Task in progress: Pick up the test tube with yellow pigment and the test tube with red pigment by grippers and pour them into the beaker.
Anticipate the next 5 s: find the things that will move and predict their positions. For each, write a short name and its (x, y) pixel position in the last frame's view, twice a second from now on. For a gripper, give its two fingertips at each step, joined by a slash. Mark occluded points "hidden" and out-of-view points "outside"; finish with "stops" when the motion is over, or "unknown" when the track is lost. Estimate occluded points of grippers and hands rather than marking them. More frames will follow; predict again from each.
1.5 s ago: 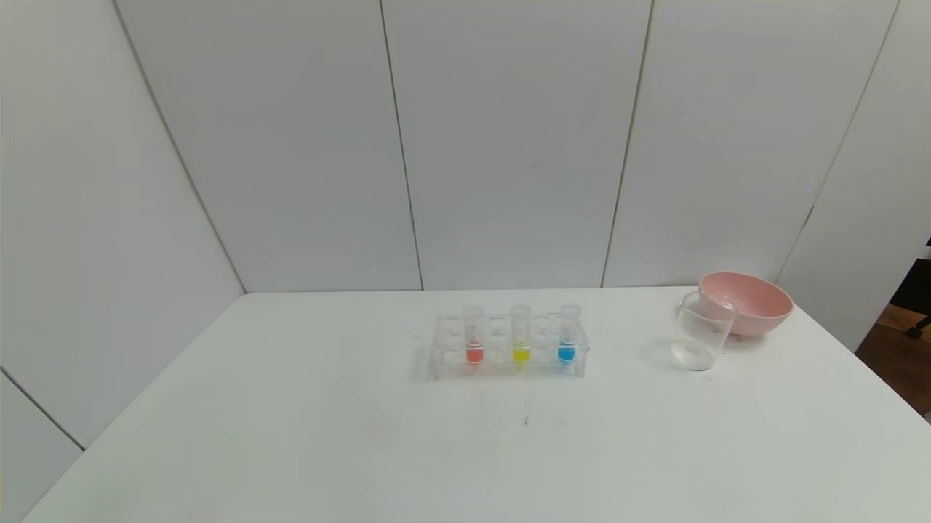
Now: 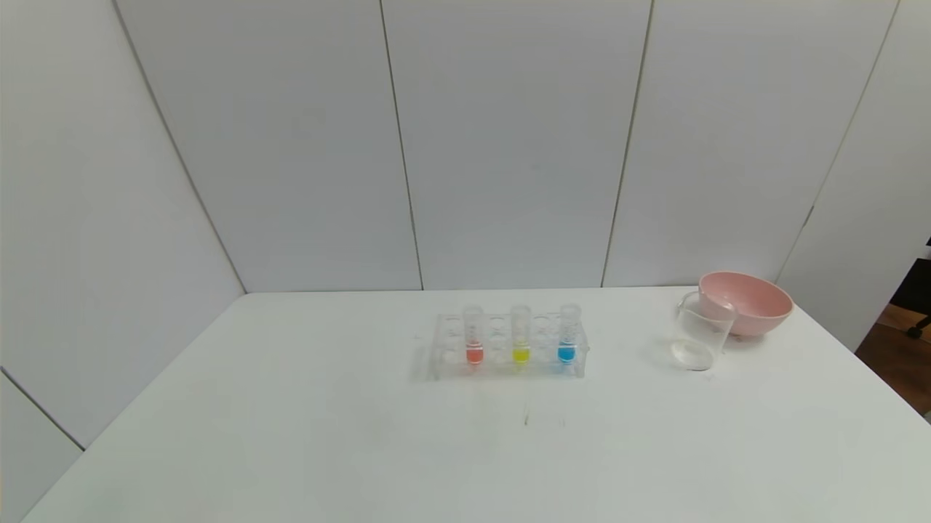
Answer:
robot's right gripper: outside outside outside (818, 271)/(917, 266) (689, 299)/(784, 292) (573, 345)/(664, 335) (459, 338)/(546, 326) (403, 334)/(482, 321) (397, 322)/(466, 312) (412, 303)/(473, 295) (419, 300)/(477, 294)

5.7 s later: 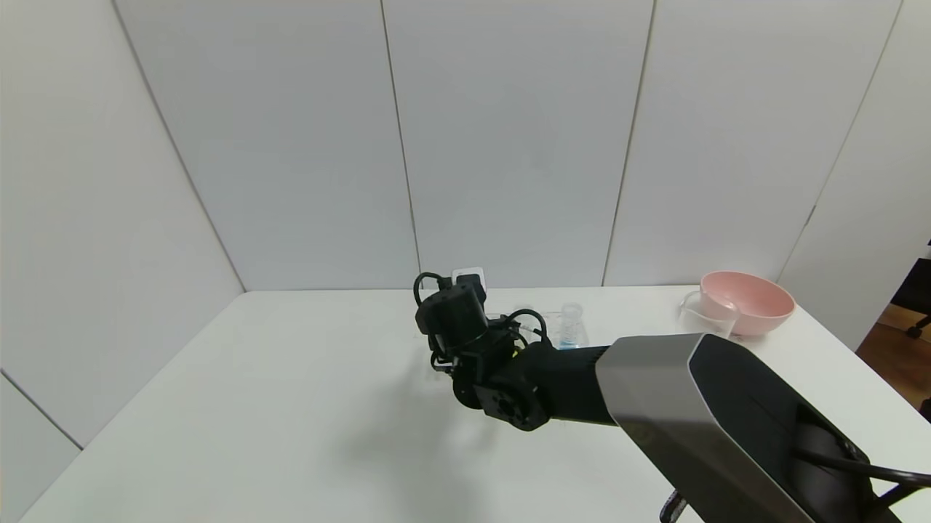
test tube with red pigment: hidden hidden hidden hidden hidden hidden (476, 331) (524, 344) (614, 331) (712, 308) (772, 291)
robot's right gripper: (423, 295)/(481, 290) (426, 297)/(472, 292) (443, 295)/(460, 294) (443, 295)/(460, 293) (444, 278)/(461, 277) (444, 250)/(463, 249) (440, 278)/(458, 273) (467, 312)/(484, 302) (561, 293)/(572, 282) (677, 265)/(685, 255) (744, 242)/(754, 234)

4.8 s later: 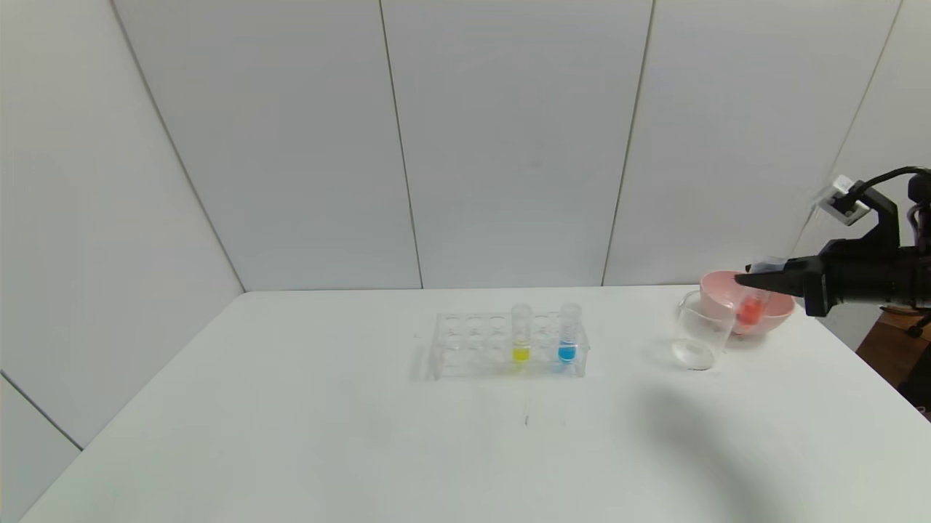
test tube with red pigment: (758, 295) (791, 286) (793, 288) (793, 280) (791, 277) (780, 275) (767, 275) (767, 275) (773, 275) (783, 274) (787, 273)
robot's right gripper: (724, 248)/(733, 240) (755, 244)/(765, 237) (755, 249)/(764, 240) (755, 248)/(761, 237) (745, 248)/(750, 234) (737, 252)/(741, 237) (723, 253)/(726, 237) (724, 255)/(727, 239) (726, 256)/(728, 241) (734, 259)/(736, 243) (740, 257)/(741, 241)

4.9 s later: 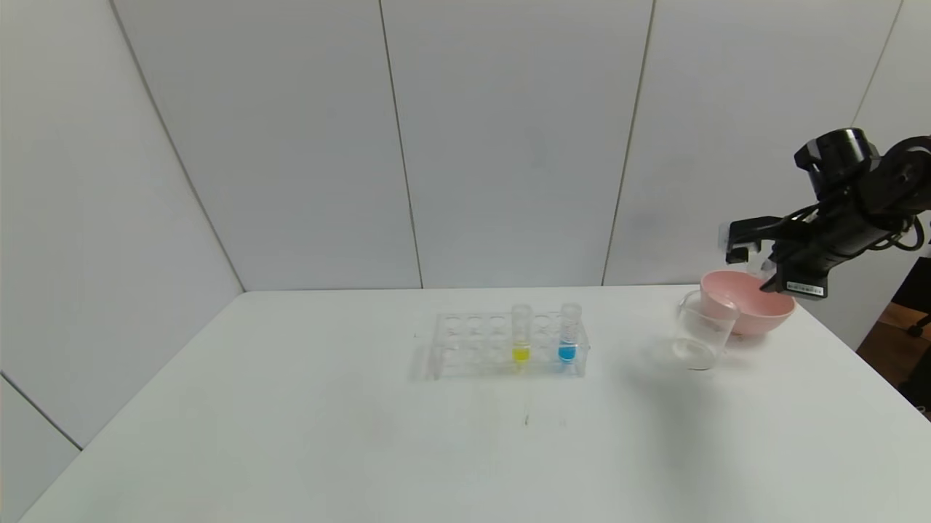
test tube with red pigment: (787, 273) (788, 272) (787, 270) (788, 270) (788, 268) (787, 266) (782, 263) (783, 259) (785, 255) (779, 249) (771, 239)
robot's right gripper: (741, 258)/(742, 242) (743, 257)/(744, 241) (744, 254)/(744, 238) (747, 253)/(746, 237) (748, 254)/(746, 237) (749, 245)/(747, 227) (746, 241)/(742, 224) (747, 240)/(742, 223) (753, 238)/(747, 221) (748, 238)/(743, 220) (725, 232)/(723, 215)

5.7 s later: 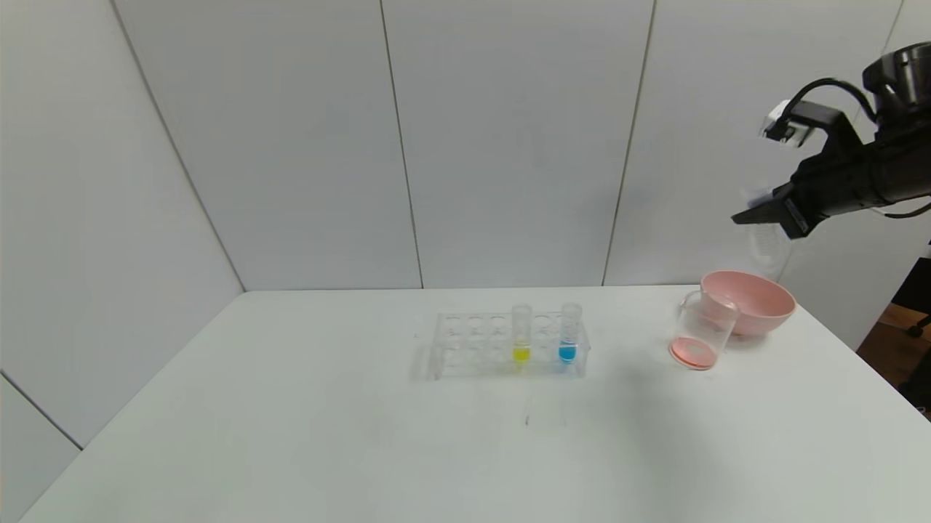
test tube with red pigment: (761, 227) (789, 221) (798, 222) (781, 245) (763, 276) (753, 281) (746, 288) (746, 302) (746, 305) hidden hidden
robot's right gripper: (720, 188)/(731, 177) (760, 166)/(775, 164) (760, 176)/(776, 176) (750, 200)/(765, 200) (735, 230)/(750, 230) (731, 235)/(745, 235) (723, 233)/(751, 233) (718, 230)/(760, 230) (723, 218)/(772, 218) (718, 208)/(777, 206) (659, 231)/(726, 229)

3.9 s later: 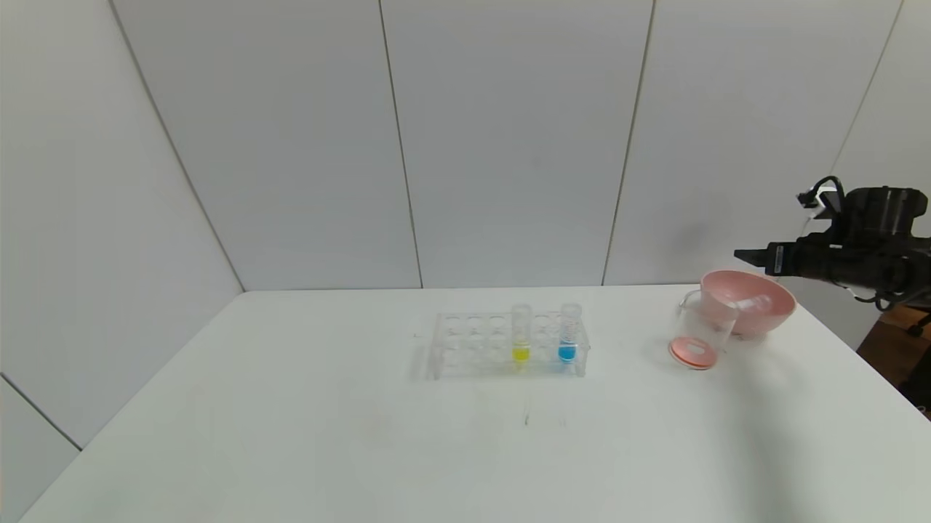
robot's right gripper: (721, 225)/(768, 225) (722, 205)/(778, 203) (676, 218)/(741, 218) (601, 266)/(673, 265) (529, 311)/(605, 304) (490, 310)/(561, 307) (470, 303)/(536, 303) (473, 295)/(533, 298) (472, 290)/(531, 293) (471, 291)/(530, 295) (478, 294)/(516, 296)

